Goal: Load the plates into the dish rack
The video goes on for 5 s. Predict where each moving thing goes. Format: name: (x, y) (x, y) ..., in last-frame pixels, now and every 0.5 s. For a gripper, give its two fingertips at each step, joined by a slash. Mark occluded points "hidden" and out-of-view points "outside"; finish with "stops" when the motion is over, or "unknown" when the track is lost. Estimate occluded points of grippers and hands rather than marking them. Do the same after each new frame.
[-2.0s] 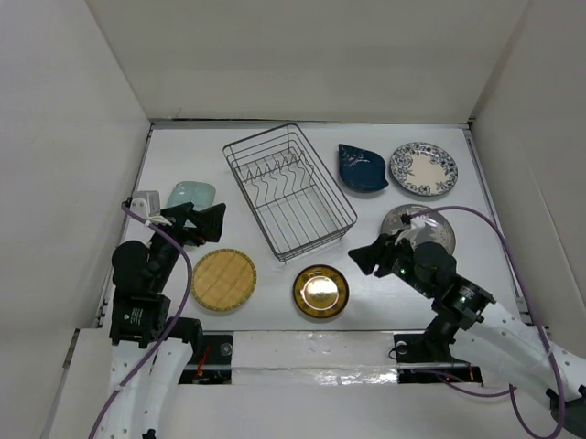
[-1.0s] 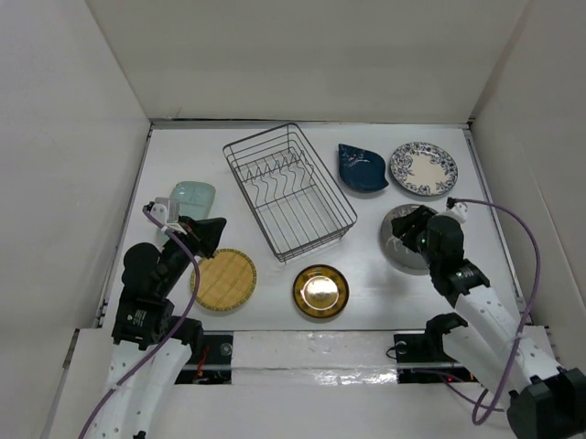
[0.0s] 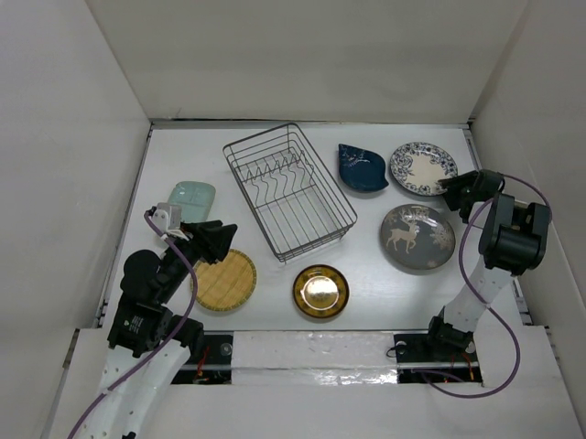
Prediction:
blue floral plate: (424, 169) (420, 166) (432, 142) (355, 118) (328, 124) (310, 134) (302, 147) (299, 153) stops
robot's left gripper: (221, 221)/(234, 224) (221, 220)/(234, 223) (220, 220)/(233, 222) (220, 219)/(233, 222) (219, 220)/(232, 222) (220, 220)/(233, 223) (220, 220)/(233, 223) (220, 220)/(233, 223) (224, 221)/(226, 221) (219, 222)/(222, 222) (215, 224)/(219, 225)
robot's right gripper: (439, 181)/(443, 192) (437, 185)/(437, 185) (449, 166)/(449, 166) (386, 126)/(386, 126) (353, 120)/(353, 120) (335, 129)/(335, 129) (319, 143)/(319, 143) (301, 149)/(320, 146) (282, 208)/(282, 208) (252, 293)/(266, 293) (243, 296)/(246, 297)

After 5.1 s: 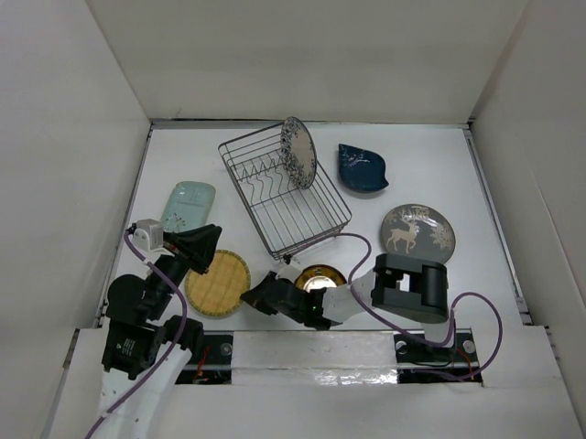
woven bamboo plate: (217, 283) (244, 253) (304, 128) (289, 130) (291, 136) (286, 130) (283, 134) (288, 155) (290, 160) stops
robot's right gripper: (243, 295)/(243, 295) (252, 295)/(252, 295) (317, 150)/(317, 150) (308, 140)/(308, 140) (307, 147)/(307, 147) (303, 142)/(303, 142) (303, 149)/(303, 149) (303, 169)/(303, 169) (310, 160)/(321, 158) (378, 148)/(394, 153) (374, 166)/(380, 169)

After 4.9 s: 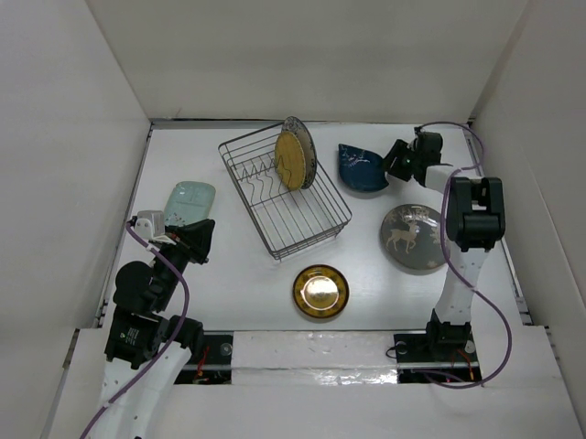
dark blue leaf-shaped plate: (363, 168) (362, 161) (361, 132) (278, 144) (279, 150) (283, 153) (282, 155) (274, 168) stops
gray reindeer plate: (418, 237) (418, 237) (418, 237) (418, 237) (418, 237) (418, 237) (418, 237) (418, 237) (418, 237) (418, 237) (415, 224)
robot's left gripper: (209, 219)/(212, 219) (208, 219)/(211, 219) (205, 220)/(209, 220) (202, 222)/(206, 222) (202, 222)/(206, 223) (201, 222)/(205, 223) (201, 222)/(205, 223) (201, 222)/(205, 222) (201, 222)/(204, 223) (198, 228)/(202, 229) (193, 228)/(201, 229)
robot's right gripper: (376, 166)/(386, 171) (380, 170)/(380, 170) (383, 110)/(383, 110) (302, 123)/(302, 123) (298, 133)/(298, 133) (291, 139)/(291, 139) (285, 146)/(285, 146) (272, 164)/(279, 161) (301, 143)/(301, 143) (443, 227)/(456, 243) (439, 246)/(449, 266)

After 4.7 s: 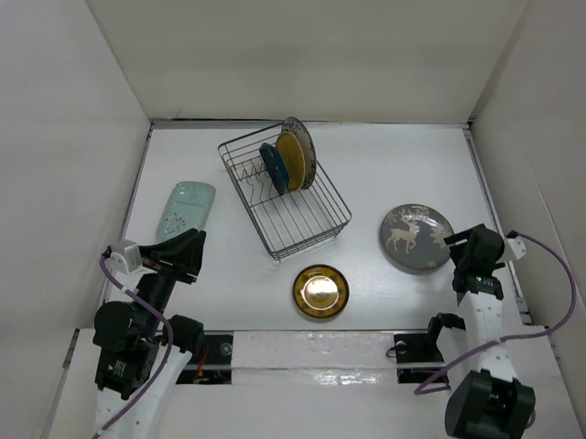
gray reindeer plate: (418, 237) (414, 216) (410, 195) (370, 162) (286, 147) (252, 149) (258, 147) (262, 148) (263, 156) (265, 163) (266, 166)
robot's left gripper: (195, 228)/(202, 230) (193, 228)/(201, 229) (195, 228)/(203, 230) (207, 221)/(214, 222) (206, 221)/(213, 221) (205, 221)/(212, 222) stops
robot's right gripper: (453, 236)/(464, 256) (435, 239)/(440, 250) (430, 227)/(430, 227) (393, 143)/(393, 143) (295, 125)/(295, 125) (266, 136)/(266, 136) (269, 132)/(269, 132) (266, 144)/(266, 144) (265, 158)/(265, 158) (272, 152)/(294, 147) (332, 199)/(332, 199)

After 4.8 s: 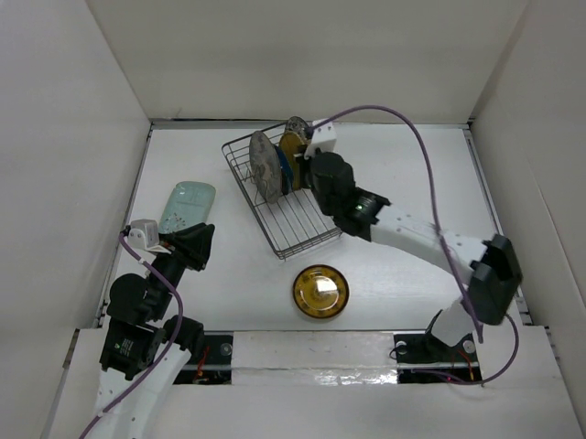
glossy yellow plate with brown rim: (320, 292) (316, 291) (311, 290) (307, 293) (271, 185) hidden hidden (247, 178) (250, 184) hidden (252, 186)
robot's left gripper: (204, 223)/(211, 223) (207, 223)/(208, 224) (206, 223)/(209, 224) (206, 223)/(209, 224) (205, 224)/(208, 224) (204, 225)/(206, 225) (203, 225)/(206, 225) (203, 225)/(206, 225) (203, 225)/(206, 225) (202, 224)/(204, 224) (185, 225)/(187, 225)
robot's right gripper: (300, 156)/(301, 155) (339, 256)/(360, 253) (330, 276)/(347, 276) (326, 280)/(326, 280) (299, 172)/(299, 172) (277, 140)/(277, 140) (263, 156)/(263, 156) (252, 168)/(252, 168) (247, 175)/(250, 173) (240, 172)/(256, 164) (199, 199)/(200, 198)

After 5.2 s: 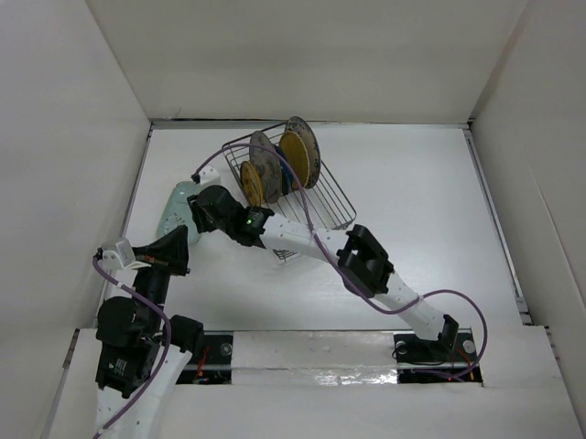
pale green rectangular plate: (186, 211) (184, 216) (182, 221) (195, 234) (192, 227) (216, 184) (250, 123) (256, 134) (256, 157) (253, 172) (255, 177)
robot's right gripper: (194, 216)/(205, 211) (193, 233)/(211, 228) (202, 234)/(204, 233) (218, 246)/(229, 242) (217, 241)/(217, 241) (241, 176)/(241, 176) (273, 122)/(273, 122) (273, 131)/(273, 131) (267, 157)/(267, 157) (258, 171)/(258, 171) (256, 174)/(263, 168)

